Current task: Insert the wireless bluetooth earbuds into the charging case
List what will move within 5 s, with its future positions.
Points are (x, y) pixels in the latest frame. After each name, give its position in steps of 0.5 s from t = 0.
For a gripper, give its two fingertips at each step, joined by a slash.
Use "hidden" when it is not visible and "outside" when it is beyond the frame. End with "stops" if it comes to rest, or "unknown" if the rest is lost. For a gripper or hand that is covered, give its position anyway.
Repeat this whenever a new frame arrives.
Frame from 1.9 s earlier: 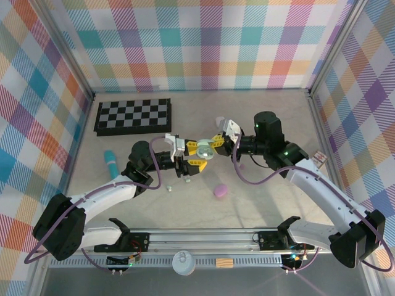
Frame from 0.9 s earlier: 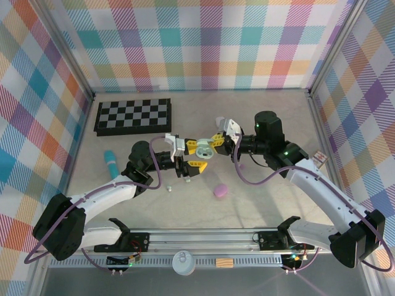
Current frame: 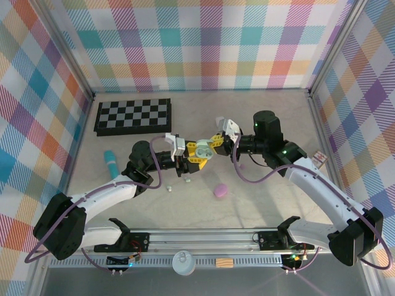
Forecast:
mint green charging case: (204, 149) (204, 149) (204, 149) (204, 148) (202, 146) (201, 146) (200, 145) (194, 140) (184, 126) (180, 116) (180, 116)
robot's left gripper: (206, 150)/(207, 160) (206, 151)/(207, 159) (206, 151)/(207, 159) (204, 149)/(205, 157) (202, 147)/(204, 155) (202, 146)/(204, 155) (202, 147)/(203, 155) (197, 143)/(199, 150) (183, 129)/(187, 136) (180, 118)/(184, 125) (180, 118)/(184, 124)
robot's right gripper: (209, 145)/(209, 144) (209, 145)/(210, 143) (210, 151)/(215, 132) (240, 129)/(256, 118) (238, 147)/(252, 150) (236, 159)/(246, 164) (232, 164)/(242, 170) (233, 156)/(243, 162) (218, 161)/(227, 166) (189, 180)/(199, 185) (180, 176)/(189, 181)

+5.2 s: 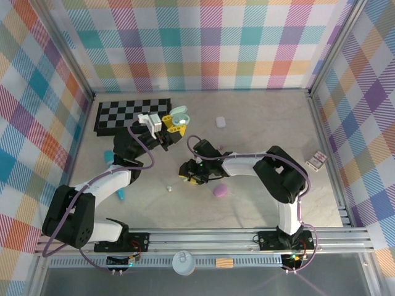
mint green charging case: (180, 116) (180, 116) (180, 116) (180, 116) (180, 116) (179, 115) (179, 115) (179, 115) (183, 128) (185, 131) (187, 132)
mint green earbud: (185, 179) (181, 179) (181, 179) (180, 179) (178, 179) (178, 179) (178, 179) (197, 176) (225, 172) (230, 172) (230, 172)
robot's left gripper: (180, 118)/(184, 124) (180, 118)/(184, 124) (180, 118)/(184, 124) (180, 118)/(184, 124) (179, 117)/(183, 124) (179, 117)/(183, 124) (179, 117)/(183, 124) (179, 117)/(183, 124) (182, 130)/(186, 137) (186, 134)/(189, 141) (189, 136)/(192, 143)
robot's right gripper: (180, 175)/(188, 180) (177, 175)/(185, 178) (178, 178)/(184, 180) (178, 177)/(183, 178) (178, 176)/(182, 177) (176, 176)/(180, 177) (177, 177)/(181, 177) (198, 173)/(201, 173) (230, 169)/(233, 170) stops

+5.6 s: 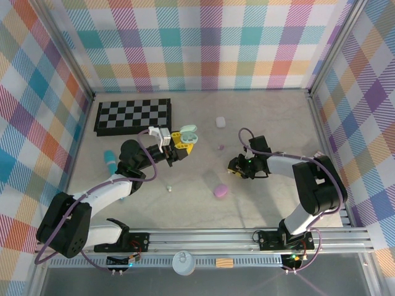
mint green charging case: (189, 134) (189, 134) (189, 134) (189, 134) (190, 134) (193, 136) stops
mint green earbud: (230, 172) (229, 171) (228, 171) (228, 170) (229, 169) (234, 163) (238, 164) (238, 164) (238, 165) (239, 167) (238, 170)
robot's left gripper: (190, 137)/(193, 143) (190, 137)/(193, 143) (190, 137)/(193, 143) (190, 137)/(193, 144) (190, 137)/(193, 143) (194, 140)/(197, 146) stops
robot's right gripper: (228, 169)/(232, 172) (227, 168)/(231, 171) (227, 168)/(230, 170) (226, 168)/(229, 170) (228, 167)/(230, 169) (234, 158)/(237, 159) (243, 164)/(245, 165) (243, 165)/(245, 166) (243, 163)/(245, 164) (242, 165)/(244, 166) (238, 174)/(241, 174)

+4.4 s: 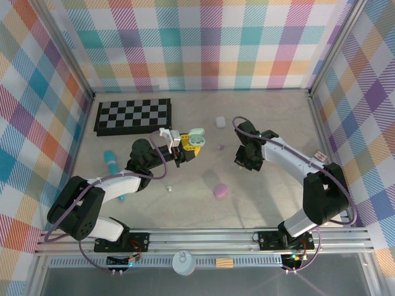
mint green charging case: (196, 138) (196, 137) (196, 137) (196, 137) (196, 137) (196, 137) (198, 140) (206, 145) (211, 148) stops
mint green earbud: (239, 166) (238, 170) (237, 173) (236, 177) (235, 177) (236, 176) (237, 171) (234, 162) (227, 159) (224, 167) (222, 175)
robot's left gripper: (197, 140)/(200, 146) (197, 139)/(200, 146) (197, 139)/(199, 145) (197, 139)/(199, 146) (197, 139)/(199, 146) (197, 139)/(199, 146) (199, 143)/(202, 149) (207, 149)/(210, 155) (213, 151)/(215, 157) stops
robot's right gripper: (243, 165)/(244, 166) (238, 172)/(241, 173) (234, 172)/(241, 174) (236, 172)/(240, 174) (234, 173)/(237, 175) (235, 173)/(237, 174) (239, 166)/(241, 167) (237, 155)/(239, 155) (225, 150)/(228, 150) (220, 148)/(223, 148) (219, 148)/(221, 148)

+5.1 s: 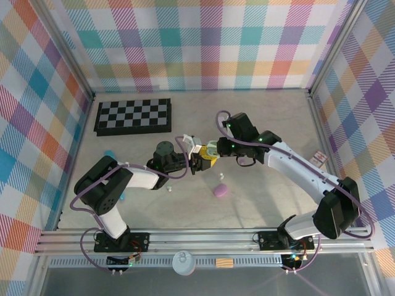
mint green charging case: (214, 149) (206, 143) (192, 134) (189, 132) (189, 133) (189, 133) (183, 130) (174, 128) (172, 129) (172, 130) (174, 132)
mint green earbud: (222, 176) (212, 174) (212, 174) (212, 174) (208, 173) (204, 172) (203, 170) (203, 170) (203, 170) (203, 167) (203, 157)
robot's left gripper: (214, 152)/(216, 158) (205, 144)/(208, 149) (192, 137)/(195, 142) (189, 136)/(193, 141) (189, 136)/(193, 142) (189, 137)/(193, 142) (180, 133)/(185, 138) (173, 132)/(178, 137) (172, 132)/(177, 137) (172, 132)/(177, 137) (175, 135)/(180, 141)
robot's right gripper: (219, 148)/(221, 148) (221, 151)/(230, 151) (221, 162)/(227, 166) (210, 169)/(215, 174) (205, 169)/(210, 173) (203, 169)/(207, 172) (199, 162)/(204, 165) (201, 164)/(207, 166) (201, 168)/(205, 170) (202, 168)/(204, 169) (205, 148)/(207, 149)

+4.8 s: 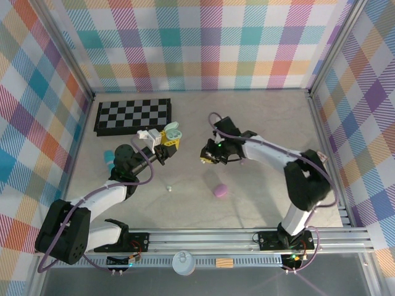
mint green charging case: (173, 131) (176, 134) (181, 138) (186, 139) stops
mint green earbud: (203, 162) (203, 150) (203, 145) (197, 146) (194, 147) (194, 146) (194, 146) stops
robot's left gripper: (173, 134)/(178, 139) (176, 137)/(181, 143) (181, 141)/(185, 147) (187, 142)/(190, 149) stops
robot's right gripper: (202, 157)/(204, 158) (205, 143)/(206, 145) (203, 139)/(203, 141) (197, 142)/(197, 143) (195, 143)/(195, 144) (194, 141)/(195, 142) (195, 140)/(195, 141) (194, 140)/(196, 141) (194, 136)/(198, 138) (195, 136)/(200, 139) (200, 139)/(201, 139)

